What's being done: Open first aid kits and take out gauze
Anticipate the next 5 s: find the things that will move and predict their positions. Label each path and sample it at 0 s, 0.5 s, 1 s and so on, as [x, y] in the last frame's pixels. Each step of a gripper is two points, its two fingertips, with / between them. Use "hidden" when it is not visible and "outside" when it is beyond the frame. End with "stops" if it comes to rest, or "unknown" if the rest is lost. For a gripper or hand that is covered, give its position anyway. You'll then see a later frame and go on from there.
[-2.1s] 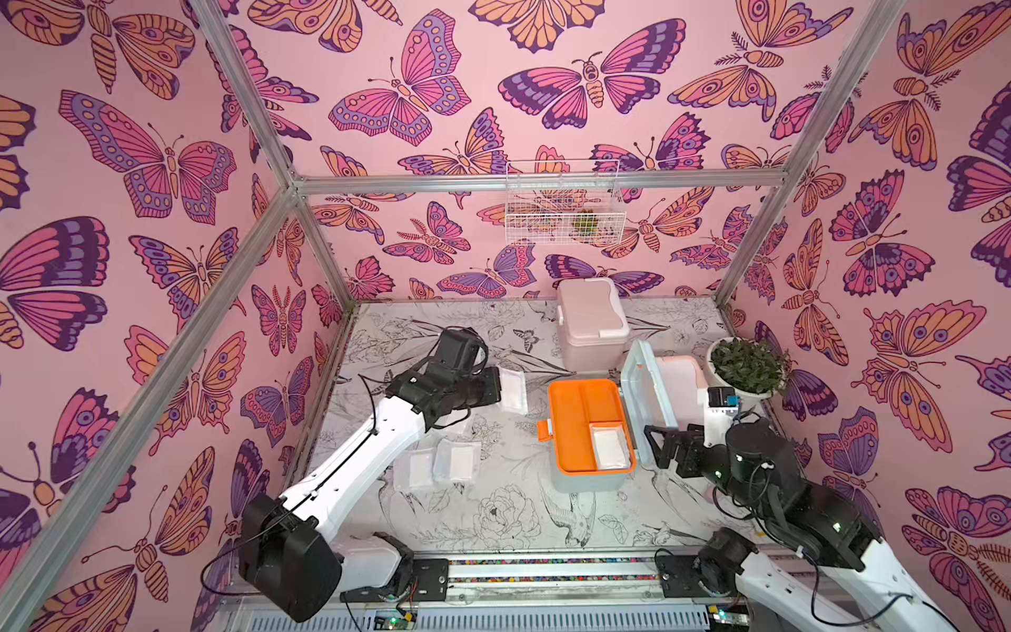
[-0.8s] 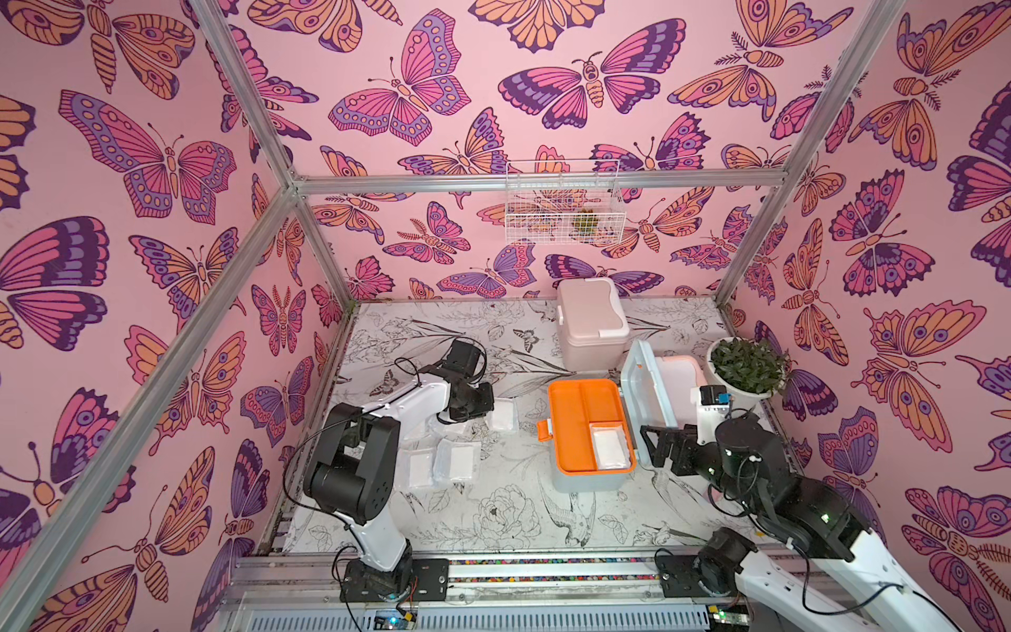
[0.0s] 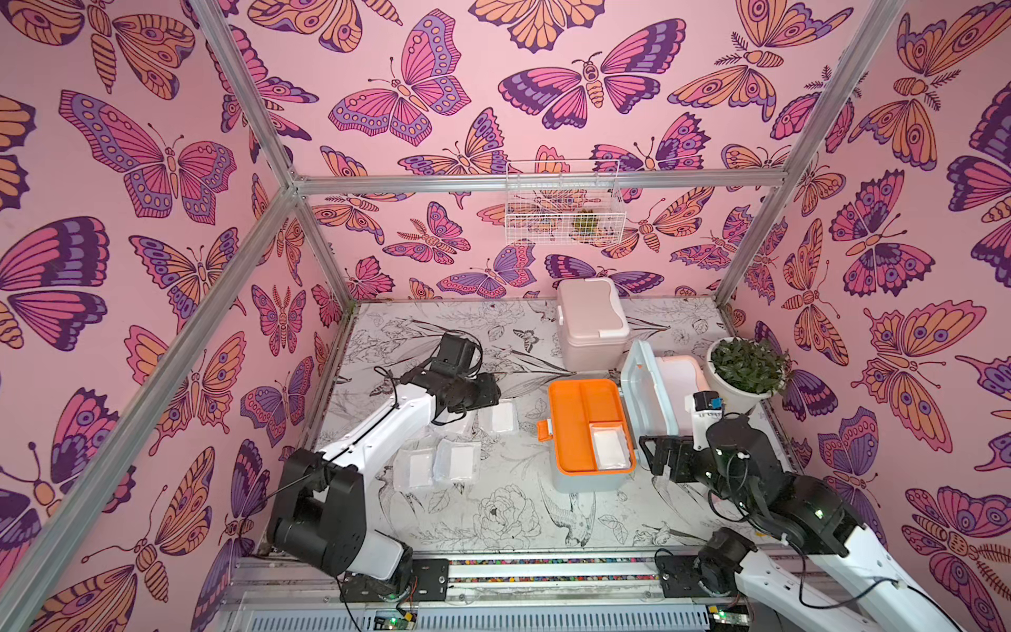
white gauze packet: [610, 447] [610, 447] [610, 447] [610, 447] [607, 445] [574, 437] [523, 441] [508, 461] [507, 465] stops
robot's left gripper: [479, 398]/[501, 394] [532, 418]/[559, 421] [569, 438]/[591, 440] [585, 436]/[598, 436] [593, 438]/[595, 438] [572, 415]/[573, 415] [499, 427]/[500, 427] [495, 447]/[496, 447] [493, 450]/[494, 450] [487, 451]/[489, 451] [480, 447]/[495, 444]
robot's right gripper: [641, 439]/[681, 442] [671, 461]/[707, 464] [656, 491]/[687, 487] [654, 489]/[685, 485] [653, 487]/[683, 483] [652, 485]/[683, 482] stops

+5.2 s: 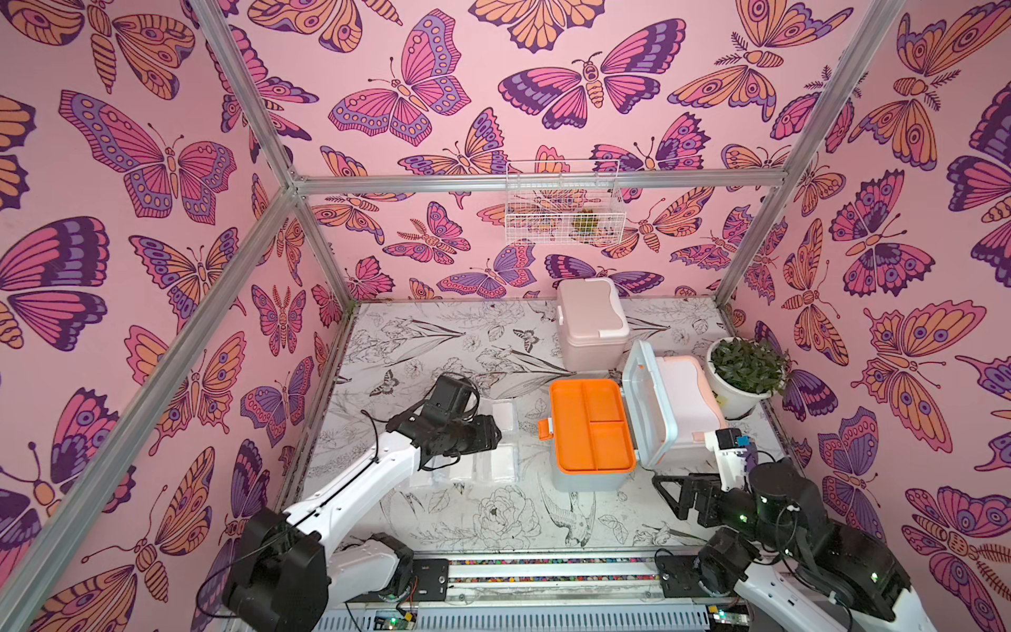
orange divided tray: [591, 427] [591, 427] [591, 427] [591, 427] [590, 426] [589, 426] [588, 425] [569, 417] [567, 416] [573, 419] [577, 420]
light blue first aid kit with orange handle: [608, 427] [608, 427] [608, 427] [608, 427] [608, 426] [606, 426] [605, 425] [587, 415] [586, 412] [597, 413] [603, 414]
robot's left gripper: [477, 441]/[500, 435] [474, 430]/[511, 424] [478, 429]/[514, 424] [478, 431]/[514, 425] [483, 437]/[519, 432] [490, 440]/[524, 435] [503, 444]/[537, 441] stops
robot's right gripper: [654, 480]/[686, 480] [634, 496]/[651, 488] [623, 490]/[637, 480] [593, 498]/[611, 474] [564, 441]/[587, 430] [579, 436]/[595, 431] [579, 437]/[589, 435] [561, 424]/[564, 423] [560, 422]/[560, 422] [572, 426]/[572, 426] [574, 426]/[575, 426]

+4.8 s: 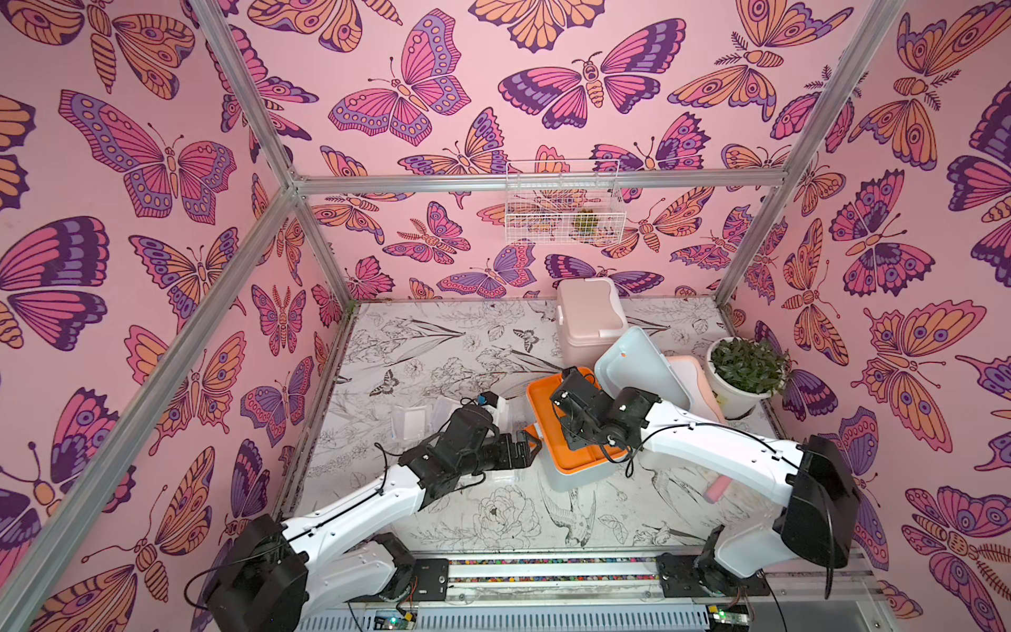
orange divided tray: [577, 420] [581, 417] [604, 408] [665, 398] [664, 407] [620, 409] [569, 408] [566, 412] stops
robot's left gripper: [508, 447]/[540, 444] [508, 442]/[540, 440] [499, 426]/[530, 429] [491, 416]/[522, 426] [515, 418]/[558, 438] [492, 424]/[535, 444] [472, 430]/[514, 442] stops
robot's right gripper: [574, 426]/[575, 425] [575, 424]/[576, 424] [600, 411]/[601, 411] [662, 404]/[663, 404] [674, 413]/[674, 413] [634, 412]/[634, 412] [565, 412]/[566, 412] [559, 416]/[560, 416] [561, 419]/[562, 419] stops

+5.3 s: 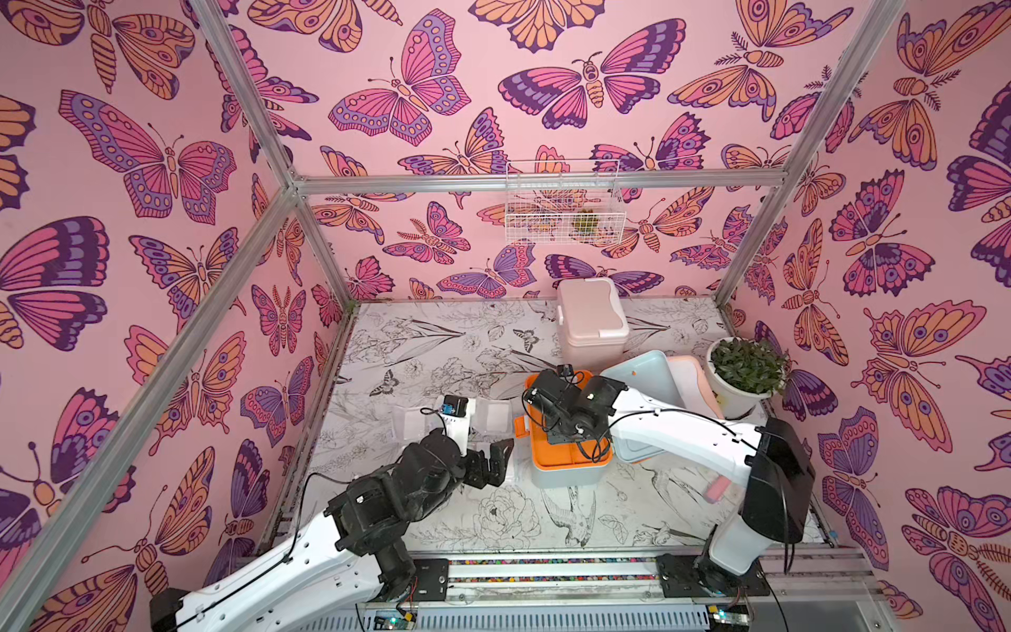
light blue first aid kit with orange handle: [607, 422] [607, 422] [607, 422] [607, 422] [607, 422] [603, 418] [592, 417] [586, 423] stops
robot's left gripper: [470, 429]/[512, 441] [468, 431]/[510, 442] [469, 432]/[511, 440] [487, 436]/[523, 435] [526, 442]/[558, 439] [540, 438]/[572, 435] [544, 434]/[575, 432] [505, 428]/[534, 421] [521, 420]/[547, 409] [545, 412]/[560, 397] [546, 416]/[556, 400]
robot's right gripper: [563, 427]/[564, 427] [563, 430]/[563, 430] [561, 429]/[580, 429] [607, 388]/[653, 393] [658, 395]/[701, 410] [638, 392]/[675, 404] [601, 394]/[624, 402] [583, 397]/[608, 405] [574, 410]/[601, 408] [577, 413]/[595, 410] [575, 411]/[592, 409]

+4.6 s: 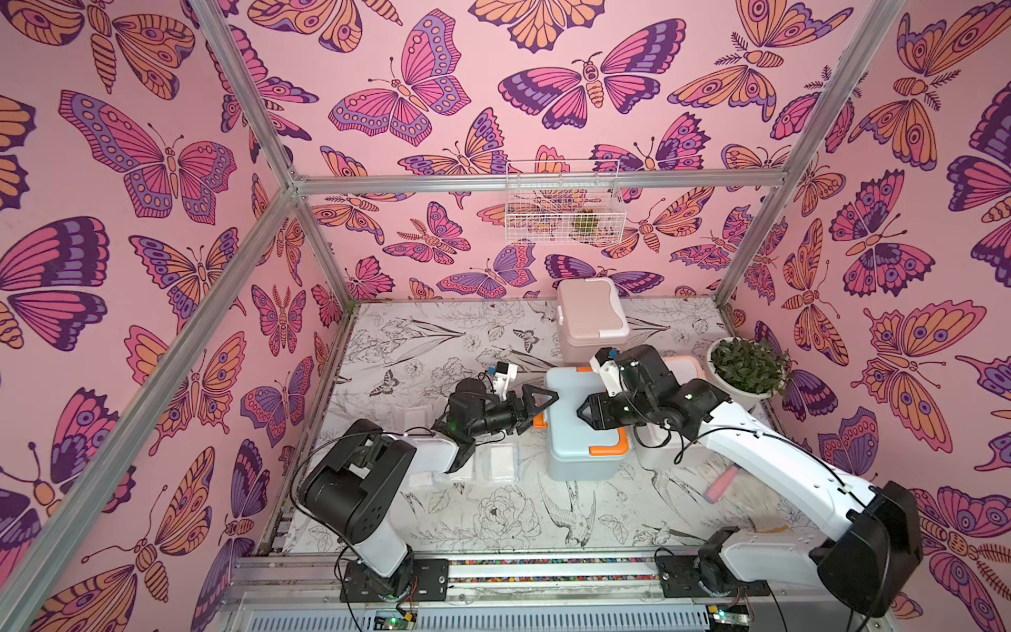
robot's left gripper: [546, 412]/[559, 397] [545, 416]/[555, 400] [543, 418]/[553, 401] [544, 422]/[554, 405] [547, 420]/[556, 404] [541, 423]/[550, 406] [536, 423]/[547, 406] [531, 417]/[551, 406] [542, 422]/[566, 410] [542, 422]/[567, 410] [526, 419]/[554, 413]
robot's right gripper: [577, 412]/[594, 410] [574, 411]/[592, 409] [573, 411]/[590, 408] [572, 410]/[589, 407] [571, 409]/[587, 407] [568, 408]/[585, 405] [567, 407]/[584, 405] [575, 414]/[594, 411] [591, 418]/[617, 414] [584, 407]/[609, 405] [592, 426]/[626, 421]

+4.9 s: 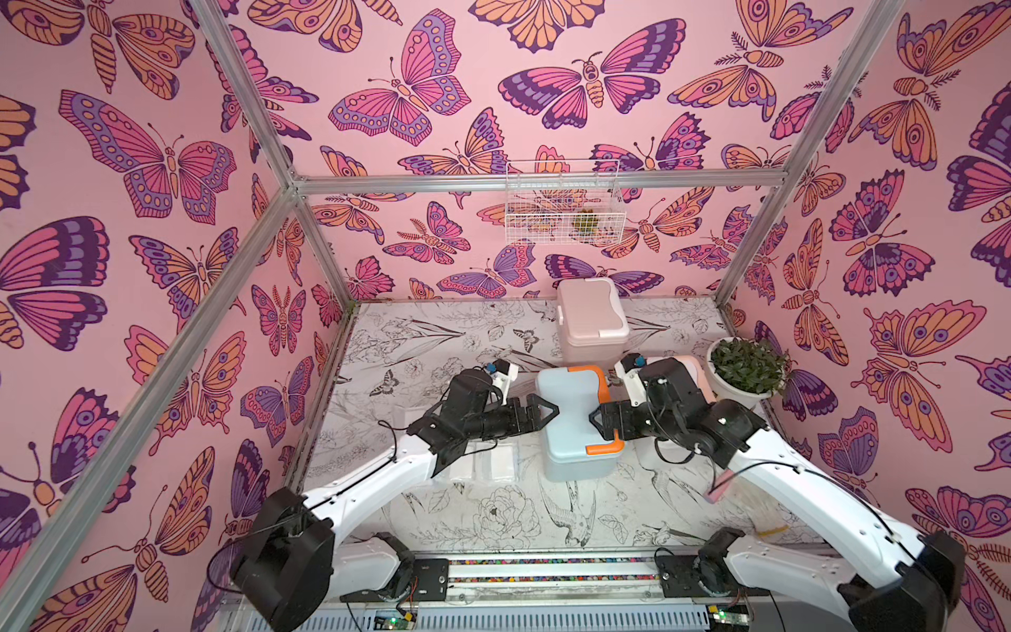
light blue first aid kit with orange handle: [580, 422] [579, 421] [576, 415] [563, 397] [558, 390] stops
white first aid kit with pink handle: [679, 409] [679, 409] [679, 409] [679, 409] [677, 409] [674, 406] [670, 389] [667, 371] stops
robot's left gripper: [531, 419]/[558, 411] [505, 427]/[538, 424] [502, 428]/[535, 424] [503, 432]/[537, 428] [511, 433]/[546, 435] [512, 431]/[549, 435] [509, 428]/[546, 432] [502, 425]/[540, 429] [475, 422]/[516, 425] [423, 415]/[466, 410] [400, 417]/[438, 405]
robot's right gripper: [589, 417]/[624, 413] [597, 485]/[625, 475] [605, 445]/[629, 441] [586, 416]/[608, 411] [614, 429]/[651, 425] [654, 454]/[700, 466] [632, 409]/[663, 422] [633, 394]/[662, 408] [640, 407]/[679, 416] [663, 414]/[707, 420] [681, 415]/[724, 426]

